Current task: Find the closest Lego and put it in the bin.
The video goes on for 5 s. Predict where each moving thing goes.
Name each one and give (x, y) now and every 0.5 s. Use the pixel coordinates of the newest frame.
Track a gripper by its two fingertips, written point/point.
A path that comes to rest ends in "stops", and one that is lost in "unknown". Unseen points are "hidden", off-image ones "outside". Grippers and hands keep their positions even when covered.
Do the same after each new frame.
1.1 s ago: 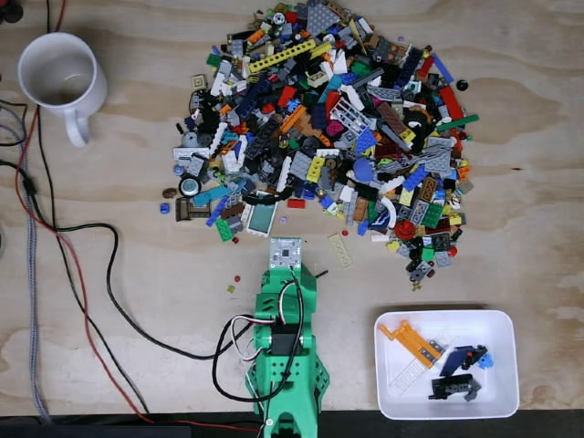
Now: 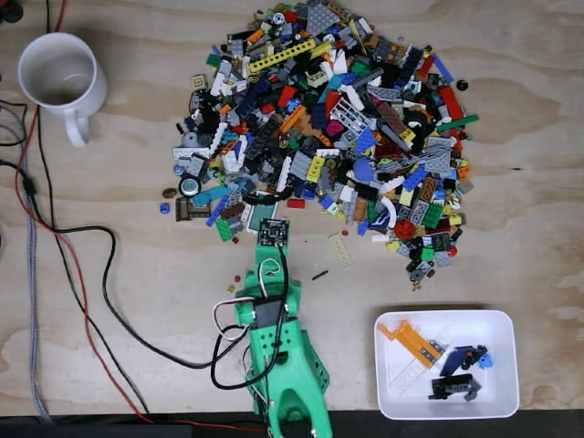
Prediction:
gripper: (275, 288)/(268, 287) (243, 297)/(231, 294) (238, 285)/(228, 283) (248, 282)/(239, 280) (251, 282)/(245, 281) (255, 286)/(247, 284) (255, 294)/(246, 291) (255, 297)/(246, 295) (256, 287)/(250, 286) (258, 290)/(251, 288) (254, 286)/(250, 285)

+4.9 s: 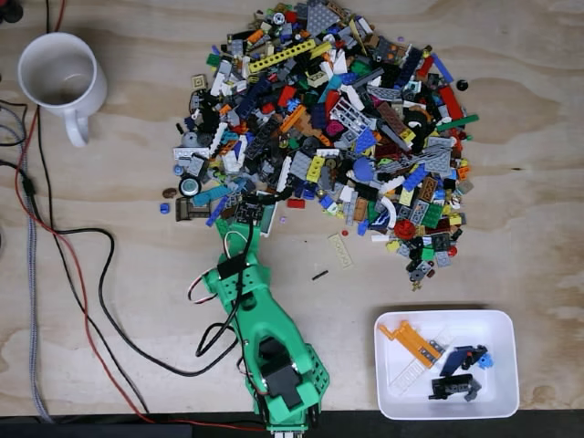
small red round Lego: hidden hidden (332, 312) (353, 310) hidden hidden hidden hidden hidden hidden hidden
gripper: (255, 285)/(250, 284) (253, 285)/(250, 284) (280, 254)/(274, 253) (328, 290)/(323, 279) (347, 312)/(344, 302) (345, 317)/(342, 306) (352, 318)/(348, 307) (357, 322)/(354, 315) (356, 321)/(354, 317) (351, 309)/(349, 305) (385, 296)/(383, 292)

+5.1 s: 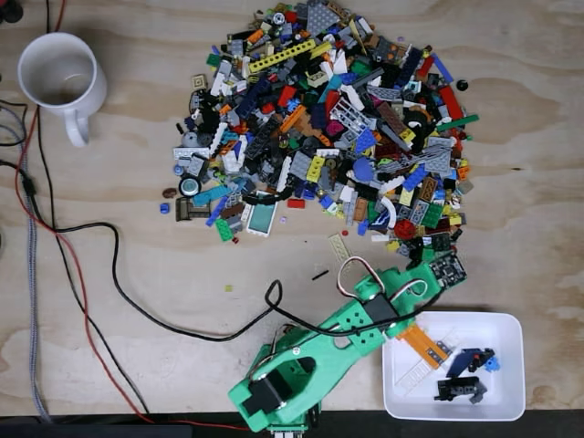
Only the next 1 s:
gripper: (397, 298)/(395, 294) (444, 353)/(443, 348) (453, 344)/(451, 332)

